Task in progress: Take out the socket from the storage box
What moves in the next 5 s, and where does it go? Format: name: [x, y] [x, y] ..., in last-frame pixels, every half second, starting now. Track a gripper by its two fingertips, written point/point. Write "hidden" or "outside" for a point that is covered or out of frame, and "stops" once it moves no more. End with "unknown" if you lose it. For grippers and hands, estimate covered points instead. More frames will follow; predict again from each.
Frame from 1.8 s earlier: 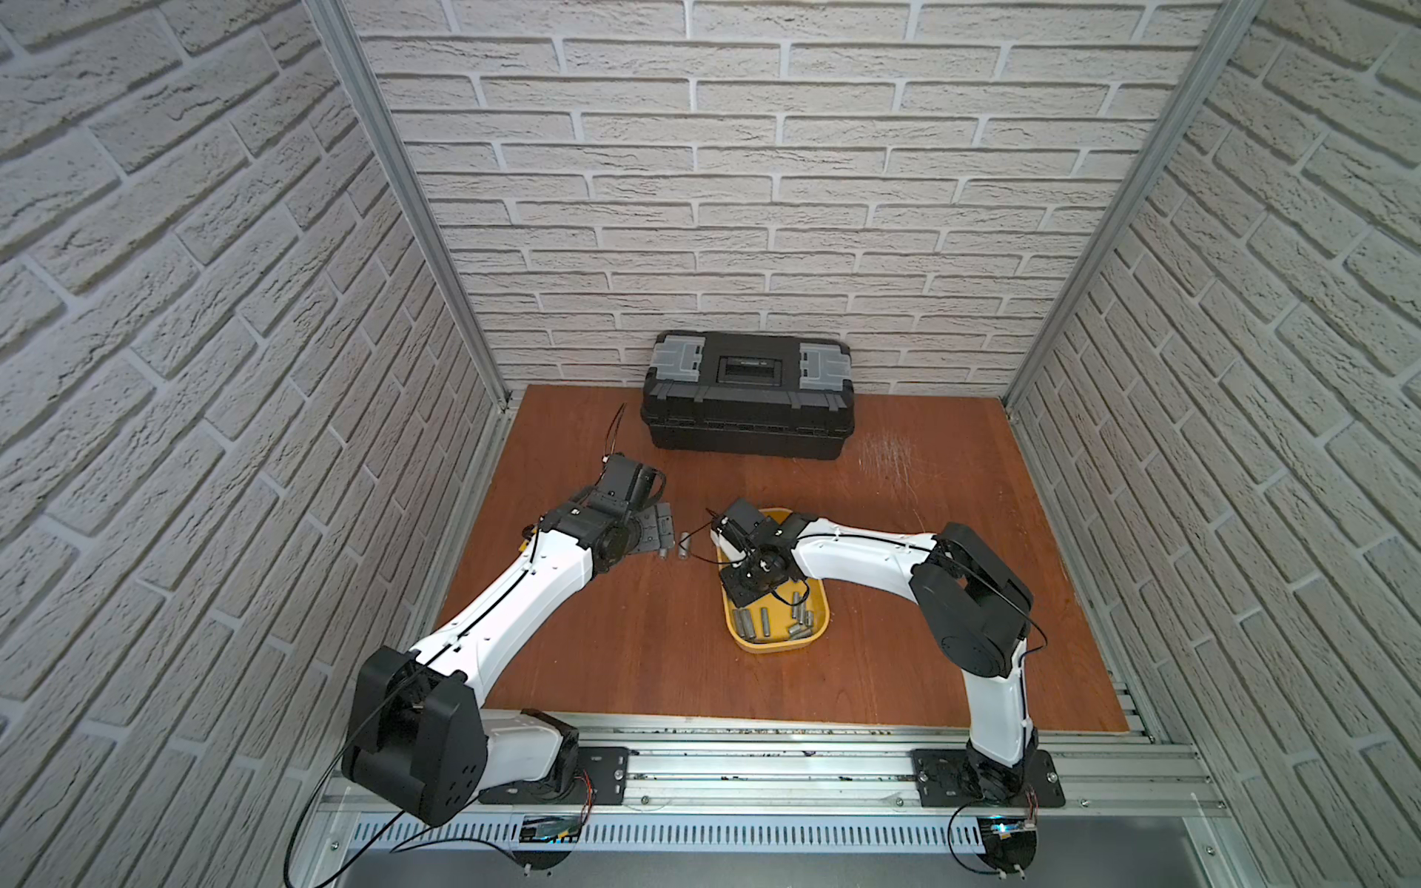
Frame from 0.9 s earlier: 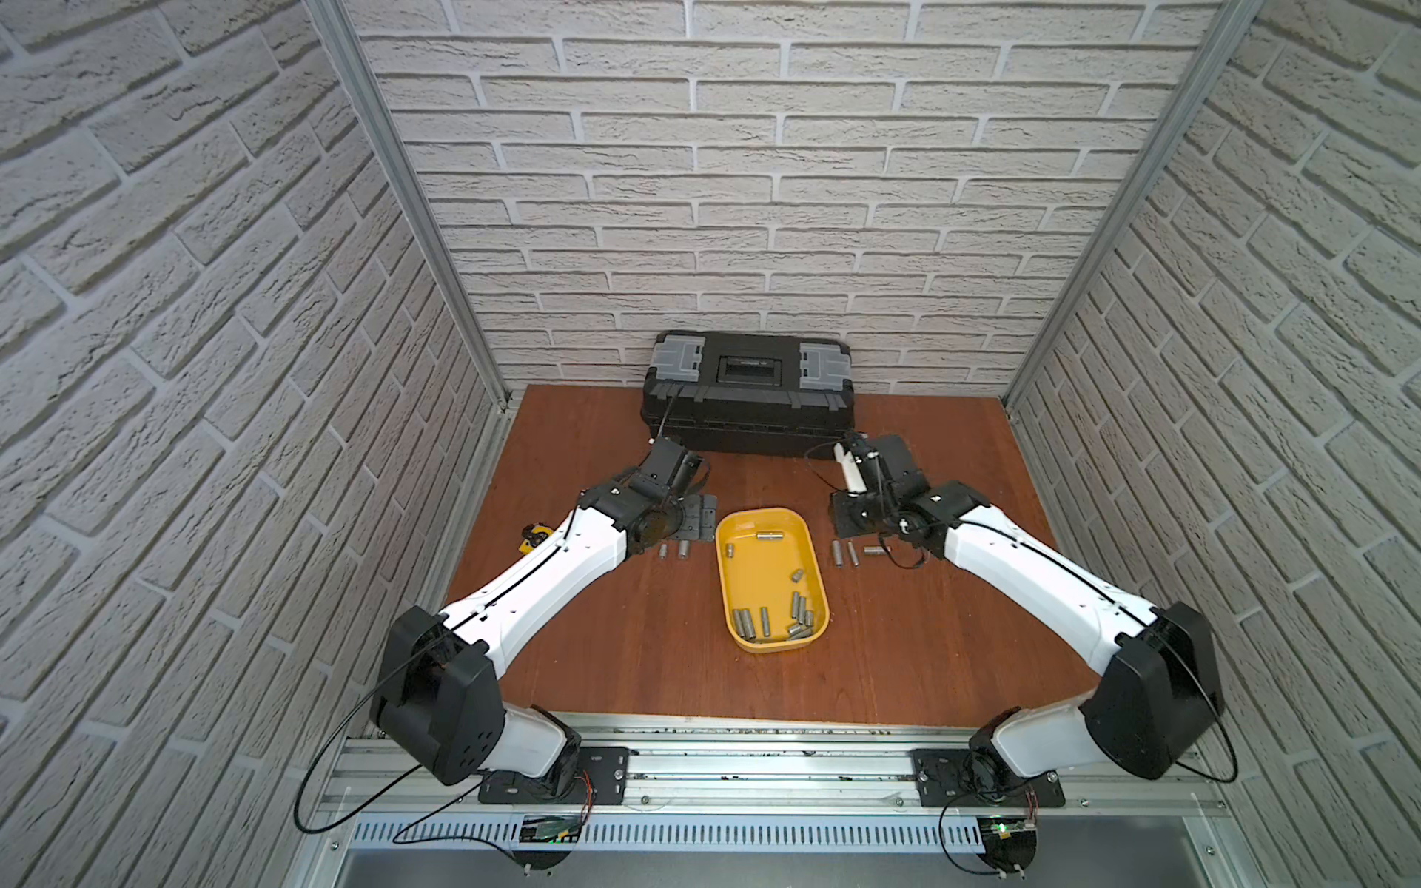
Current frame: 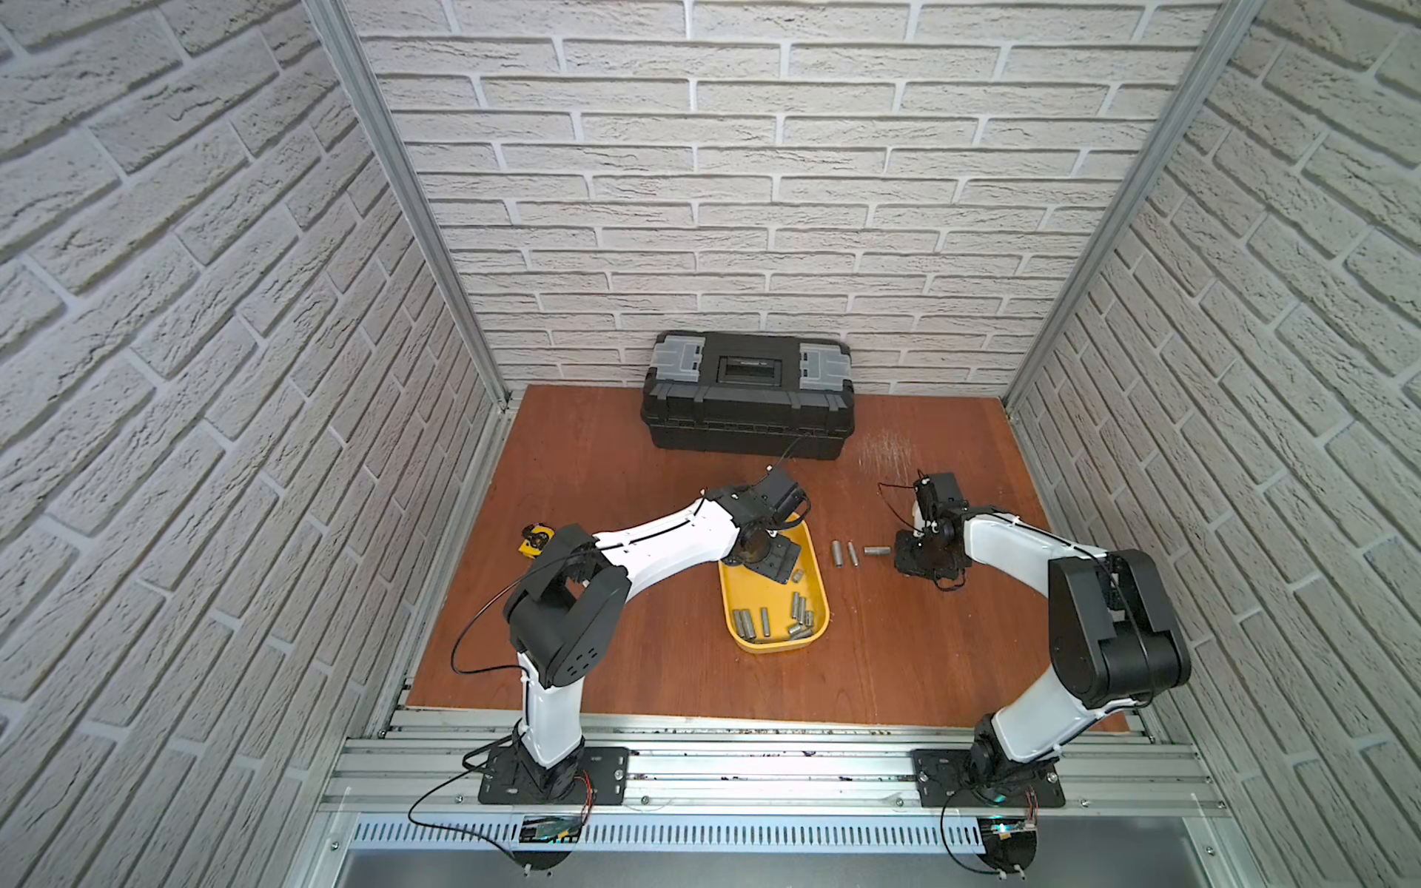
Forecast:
robot's left gripper: [741, 549]/[785, 568] [748, 560]/[792, 579] [767, 565]/[802, 582] [779, 572]/[802, 584] [792, 573]/[800, 576] [763, 557]/[770, 560] [688, 522]/[696, 523] [690, 550]/[698, 551] [692, 556]/[700, 557] [685, 555]/[706, 558] [676, 537]/[705, 541]

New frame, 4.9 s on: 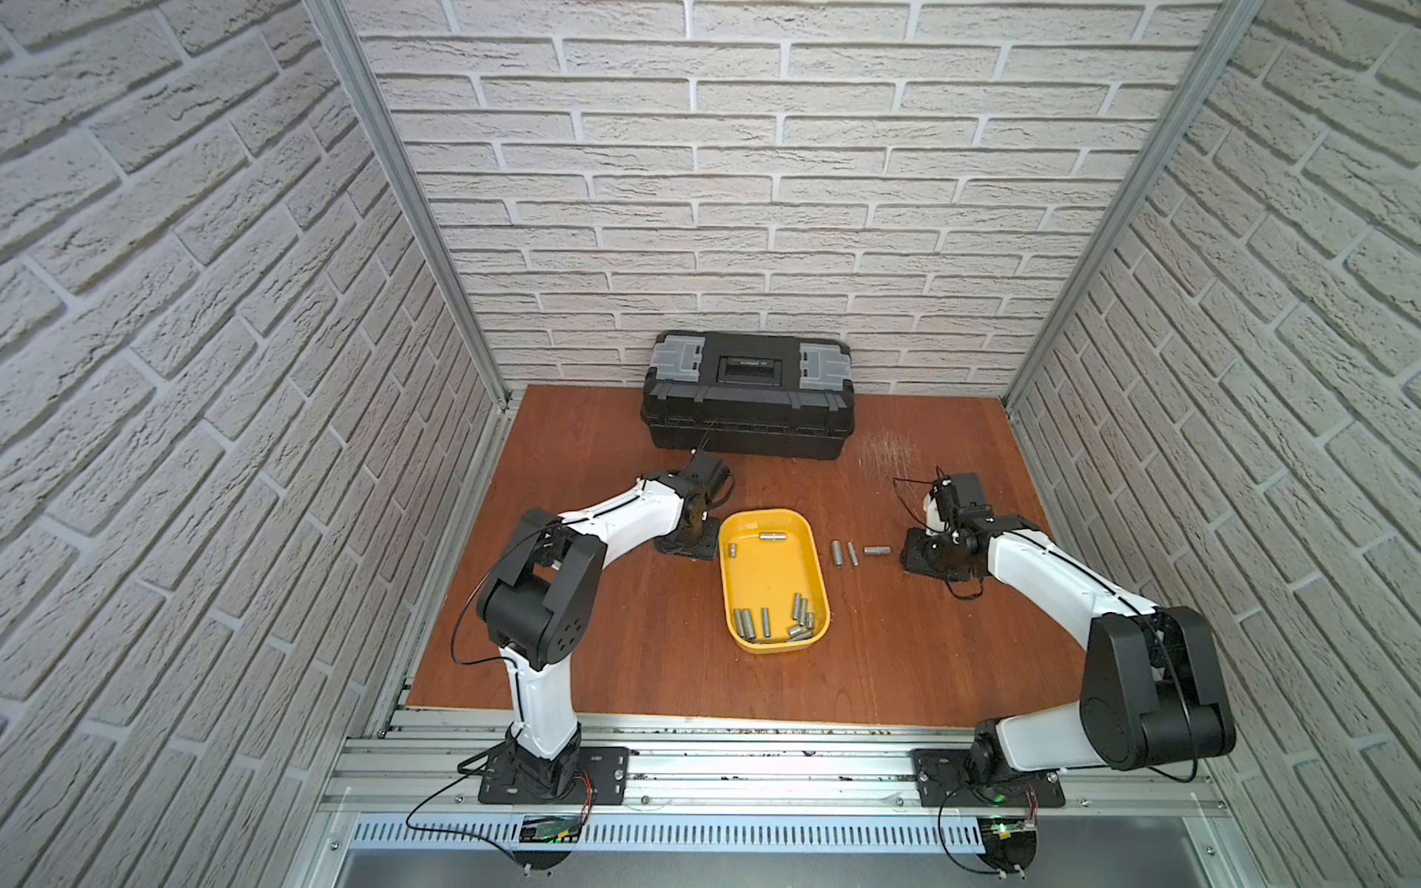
robot's left gripper: [680, 547]/[707, 552] [607, 520]/[639, 516] [599, 541]/[630, 534] [602, 543]/[633, 535] [588, 540]/[629, 526] [576, 543]/[627, 525] [574, 549]/[626, 531] [577, 546]/[629, 529] [593, 544]/[645, 530] [627, 536]/[678, 527] [688, 524]/[737, 524]
robot's right gripper: [902, 559]/[923, 565] [901, 558]/[922, 564] [876, 558]/[897, 561] [814, 543]/[833, 540] [750, 552]/[765, 547] [725, 554]/[738, 549] [728, 550]/[737, 547] [735, 552]/[742, 549] [817, 515]/[824, 514] [883, 573]/[890, 574] [877, 580]/[884, 581]

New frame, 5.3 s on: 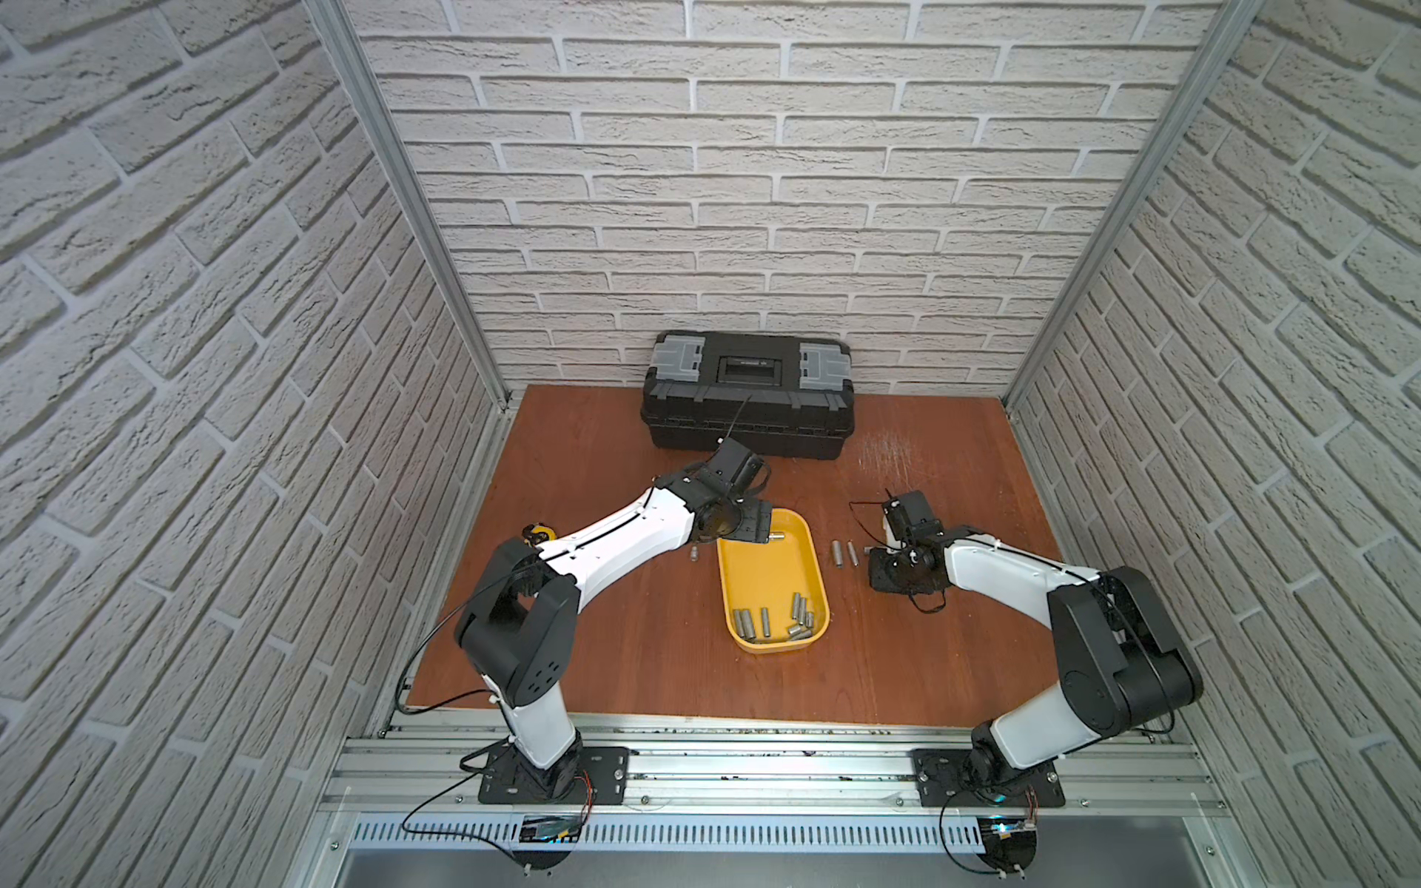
long metal socket: [770, 535] hidden hidden hidden hidden hidden hidden hidden hidden [677, 539] [677, 539]
robot's left gripper: [719, 521]/[765, 526] [739, 533]/[785, 541] [745, 540]/[791, 547] [746, 543]/[788, 547] [759, 537]/[786, 539] [758, 539]/[782, 541] [691, 511]/[717, 508] [669, 546]/[693, 543] [667, 544]/[691, 540] [663, 545]/[695, 539] [645, 504]/[686, 495]
robot's right gripper: [876, 579]/[885, 581] [879, 573]/[894, 575] [883, 567]/[899, 569] [884, 567]/[901, 569] [884, 567]/[901, 569] [884, 567]/[901, 569] [884, 568]/[901, 570] [885, 570]/[901, 572] [885, 573]/[902, 575] [882, 570]/[900, 571] [821, 550]/[840, 543]

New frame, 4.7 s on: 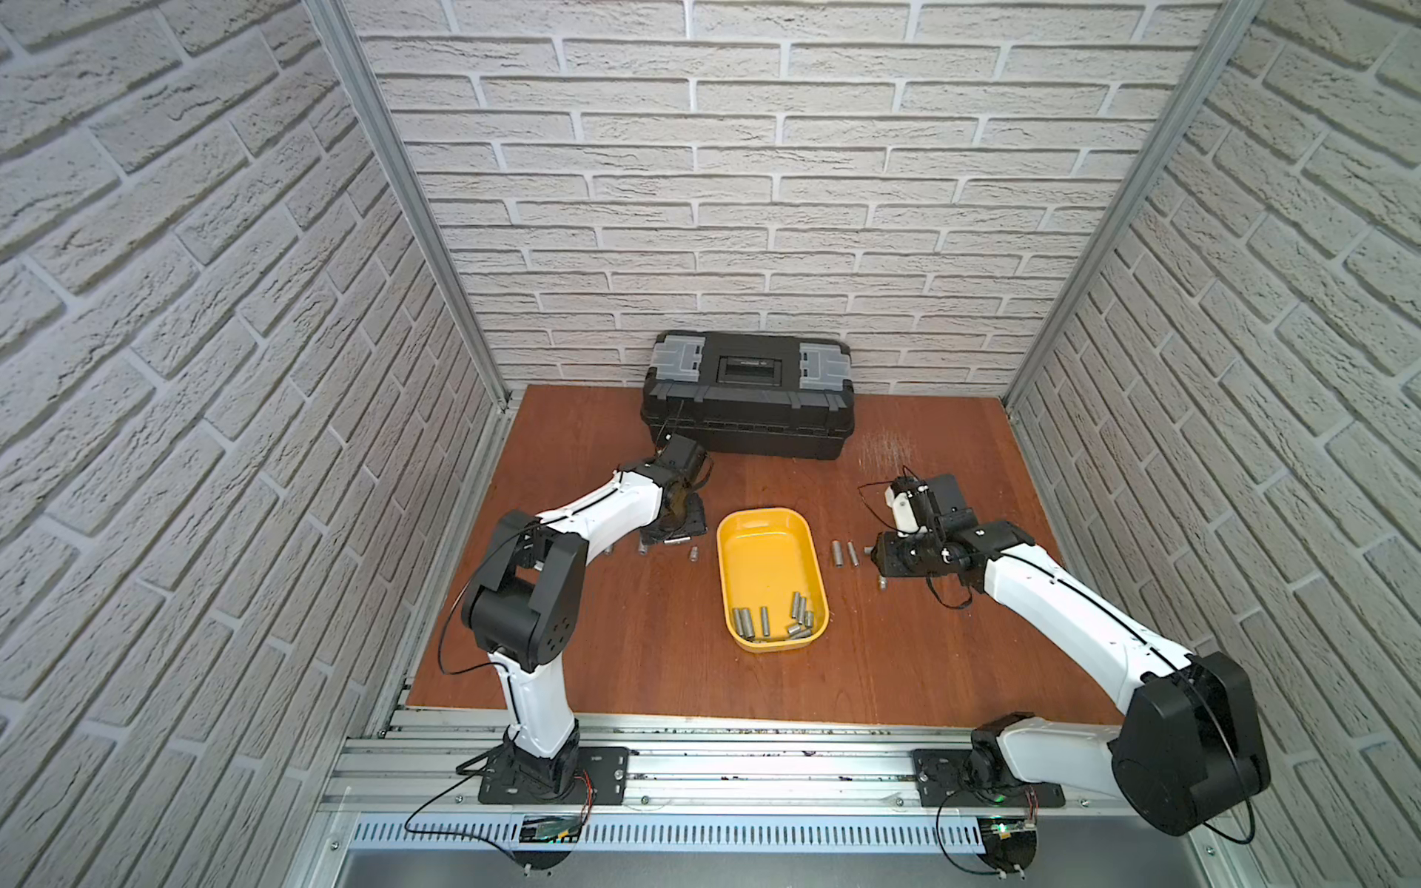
long metal socket: [795, 604] hidden hidden hidden hidden hidden hidden hidden hidden hidden [906, 602]
robot's left gripper: [661, 534]/[695, 527] [626, 503]/[669, 491] [595, 526]/[648, 508] [591, 533]/[644, 513] [590, 534]/[643, 513] [591, 533]/[644, 512] [623, 522]/[672, 512] [705, 538]/[752, 543] [737, 551]/[780, 564] [745, 568]/[785, 586] [755, 576]/[794, 596]
robot's right gripper: [872, 557]/[891, 557] [786, 575]/[804, 566] [780, 603]/[796, 596] [783, 608]/[800, 603] [780, 609]/[795, 606] [779, 602]/[783, 601] [794, 538]/[799, 537] [887, 562]/[892, 562] [900, 594]/[905, 595] stops

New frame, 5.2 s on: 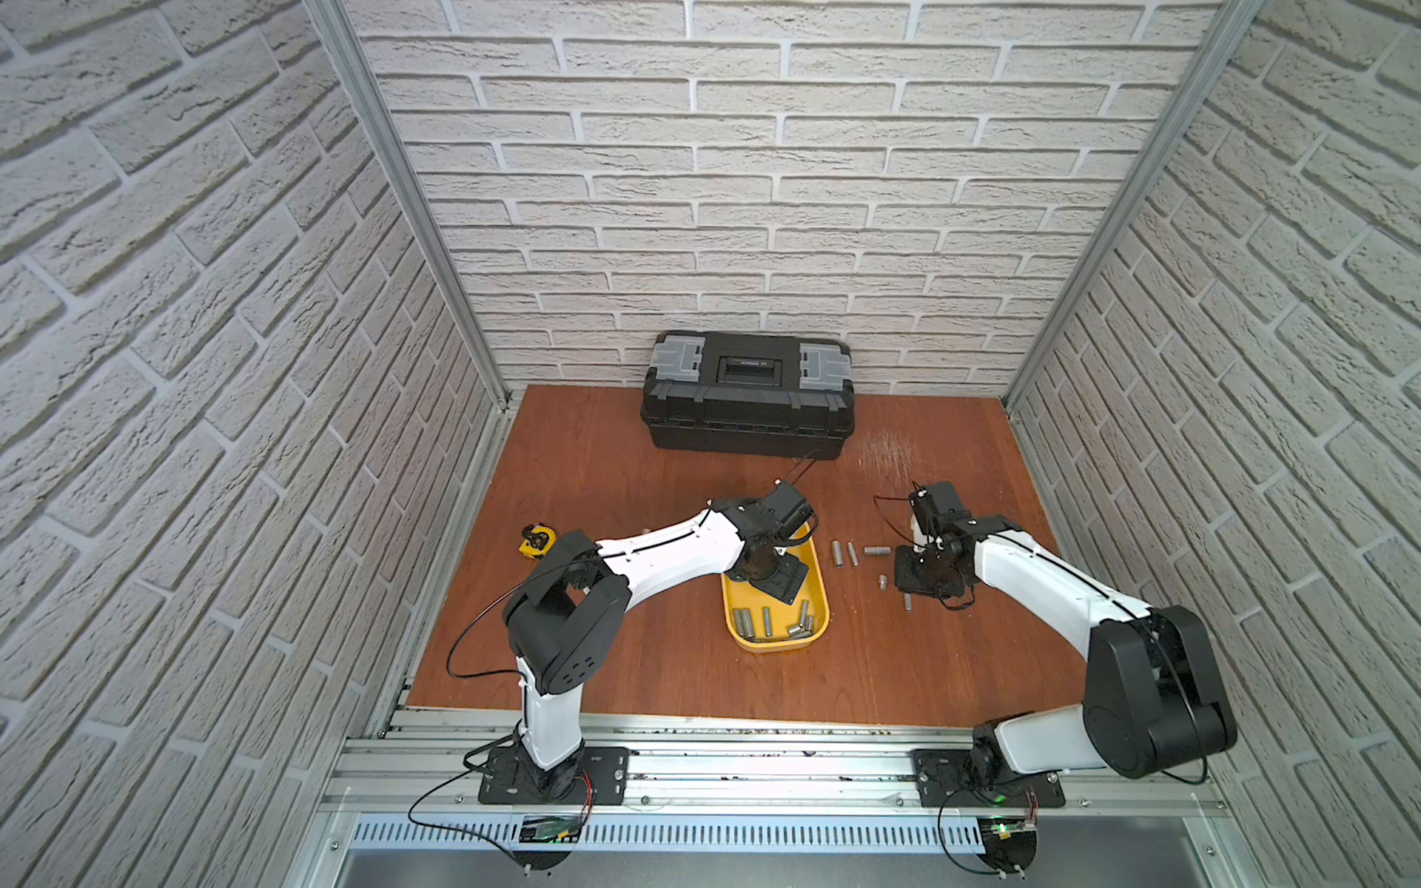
short metal socket: [793, 628] [793, 628] [793, 628] [793, 628] [789, 630] [787, 629] [785, 613] [782, 581] [778, 577] [775, 586] [775, 590]
long metal socket: [739, 624] [739, 624] [739, 624] [739, 624] [736, 624] [740, 620] [751, 602] [756, 568] [755, 560] [753, 556] [746, 546]
long metal socket: [748, 624] [748, 624] [748, 624] [748, 624] [745, 624] [750, 621] [763, 604] [765, 572] [762, 564] [762, 562] [758, 551]
long metal socket: [768, 622] [768, 622] [768, 622] [768, 622] [765, 623] [768, 621] [778, 605] [775, 574] [773, 570] [771, 567] [765, 555]
long metal socket: [799, 633] [799, 633] [799, 633] [799, 633] [796, 636] [795, 634] [799, 617] [803, 589] [800, 591] [797, 586] [795, 571]
long metal socket: [804, 613] [804, 613] [804, 613] [804, 613] [801, 616] [799, 617] [800, 603] [798, 574] [795, 572] [791, 567] [789, 554]
robot's left gripper: [753, 571]/[794, 591] [718, 548]/[764, 564] [701, 596]/[734, 597] [712, 597]/[731, 597] [720, 589]/[727, 589] [727, 585]/[729, 585] [729, 589]/[732, 589] [731, 601]/[733, 601] [721, 600]/[728, 599] [719, 599]/[726, 598] [716, 577]/[732, 573]
robot's right gripper: [899, 583]/[917, 586] [870, 563]/[887, 564] [852, 569]/[869, 567] [854, 574]/[871, 572] [856, 581]/[873, 580] [859, 585]/[876, 584] [856, 589]/[872, 588] [857, 594]/[873, 593] [857, 594]/[873, 593] [856, 590]/[872, 589] [830, 568]/[845, 566]

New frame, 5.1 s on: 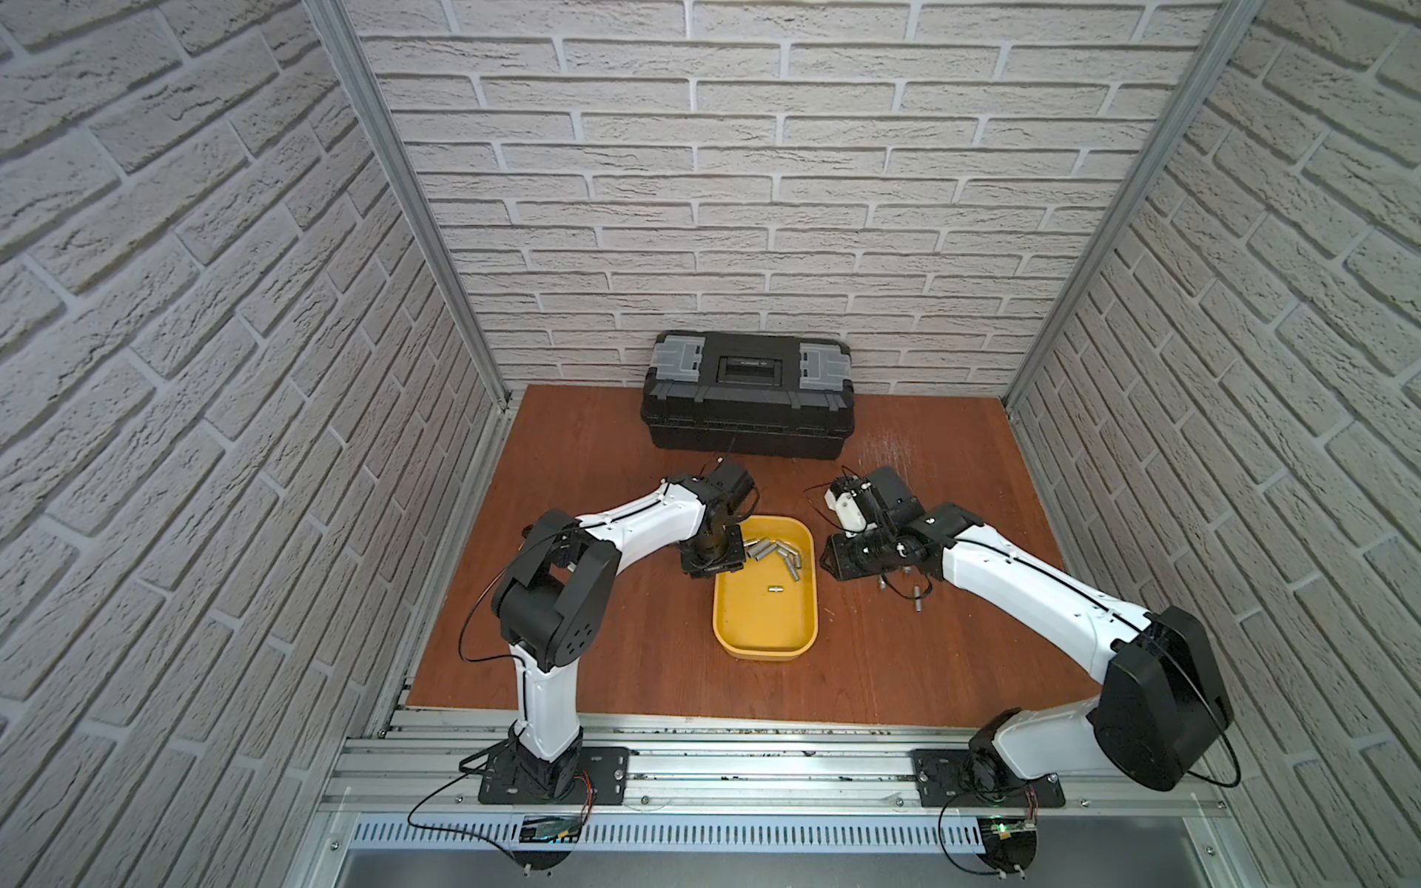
robot's left gripper: [712, 575]/[735, 570] [696, 536]/[730, 526] [627, 564]/[664, 547] [619, 571]/[663, 550] [602, 570]/[654, 542] [607, 562]/[657, 537] [620, 554]/[668, 532] [641, 558]/[689, 541] [664, 558]/[713, 546] [704, 538]/[750, 536] [750, 556]/[787, 560]
robot's right gripper: [821, 564]/[836, 561] [772, 569]/[789, 562] [770, 590]/[786, 581] [769, 596]/[780, 587] [773, 595]/[776, 593] [775, 573]/[778, 571] [845, 561]/[849, 560] [861, 594]/[865, 593] [856, 592]/[868, 591] [854, 558]/[873, 557] [860, 560]/[880, 559]

